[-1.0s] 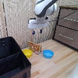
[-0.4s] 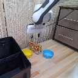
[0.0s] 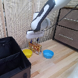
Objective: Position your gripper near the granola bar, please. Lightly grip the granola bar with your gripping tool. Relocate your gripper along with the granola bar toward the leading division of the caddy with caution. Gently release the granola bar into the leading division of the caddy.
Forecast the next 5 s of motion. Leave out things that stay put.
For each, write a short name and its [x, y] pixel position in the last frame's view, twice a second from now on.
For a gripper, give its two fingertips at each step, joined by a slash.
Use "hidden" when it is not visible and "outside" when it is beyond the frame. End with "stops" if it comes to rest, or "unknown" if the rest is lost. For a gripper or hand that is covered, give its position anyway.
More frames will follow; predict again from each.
yellow granola bar box: [35, 48] [35, 48] [35, 48] [35, 48] [35, 44] [36, 36] [37, 30] [36, 29] [34, 27] [32, 28] [28, 31]
gripper: [38, 41]/[32, 42] [38, 46]/[32, 47] [37, 47]/[33, 48] [36, 47]/[34, 48] [36, 42]/[34, 42] [37, 34]/[35, 34] [39, 27]/[37, 27] [41, 22]/[38, 22] [38, 23]/[36, 23] [35, 26]/[32, 26] [30, 28]/[28, 28]

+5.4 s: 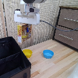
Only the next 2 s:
yellow granola bar box: [25, 33] [20, 36] [15, 42] [9, 49] [9, 55]
gripper: [28, 31]/[25, 30] [24, 33]/[21, 33] [19, 37]/[17, 37] [13, 44]/[11, 43] [11, 53]/[10, 51]

